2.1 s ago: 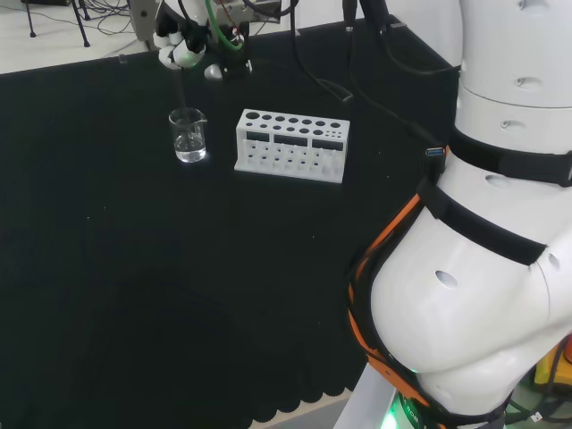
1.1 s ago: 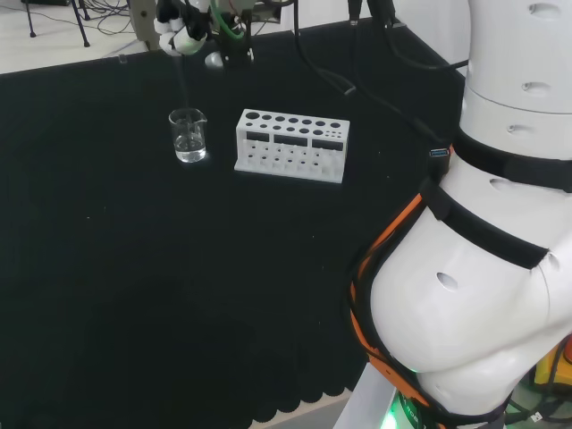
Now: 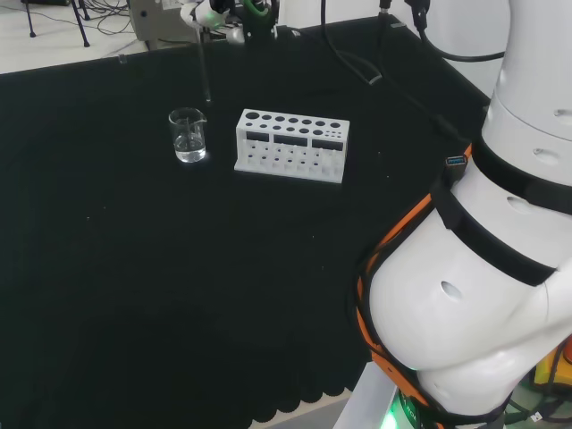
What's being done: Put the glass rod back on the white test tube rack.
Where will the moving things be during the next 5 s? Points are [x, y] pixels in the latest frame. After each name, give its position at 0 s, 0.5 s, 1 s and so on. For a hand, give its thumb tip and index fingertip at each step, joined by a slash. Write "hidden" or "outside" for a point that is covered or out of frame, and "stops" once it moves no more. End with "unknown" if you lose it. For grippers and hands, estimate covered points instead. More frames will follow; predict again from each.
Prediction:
glass rod: [201, 46] [216, 41] [222, 38] [233, 40] [254, 32] [275, 24] [296, 16] [309, 18] [317, 27] [312, 39] [309, 47]
five-fingered robot hand: [202, 17]/[189, 14] [215, 13]/[202, 10] [223, 9]/[210, 5] [235, 12]/[222, 8] [256, 8]/[243, 5] [277, 4]/[265, 3] [299, 0]/[286, 0] [313, 0]/[301, 0] [322, 2]/[310, 1] [318, 11]/[305, 7] [314, 18]/[302, 15]

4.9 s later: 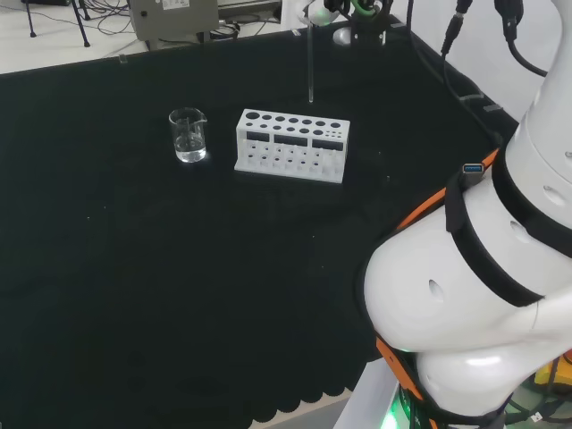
glass rod: [310, 46] [303, 53] [299, 59] [301, 63] [305, 67] [306, 66] [305, 69] [308, 73] [310, 92] [312, 102] [310, 105]
five-fingered robot hand: [316, 17]/[303, 13] [309, 24]/[297, 20] [305, 30]/[293, 26] [306, 34]/[294, 31] [310, 38]/[298, 35] [311, 38]/[299, 34] [310, 40]/[298, 37] [314, 44]/[301, 40] [316, 61]/[304, 58] [320, 70]/[308, 66] [320, 72]/[310, 65]

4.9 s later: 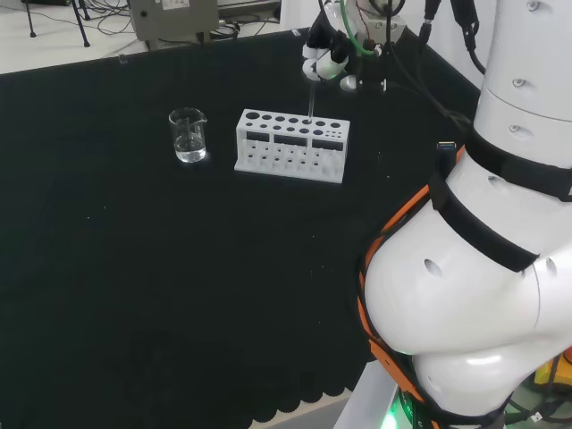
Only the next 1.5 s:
five-fingered robot hand: [322, 71]/[309, 67] [315, 78]/[314, 55] [315, 74]/[314, 49] [316, 70]/[315, 44]

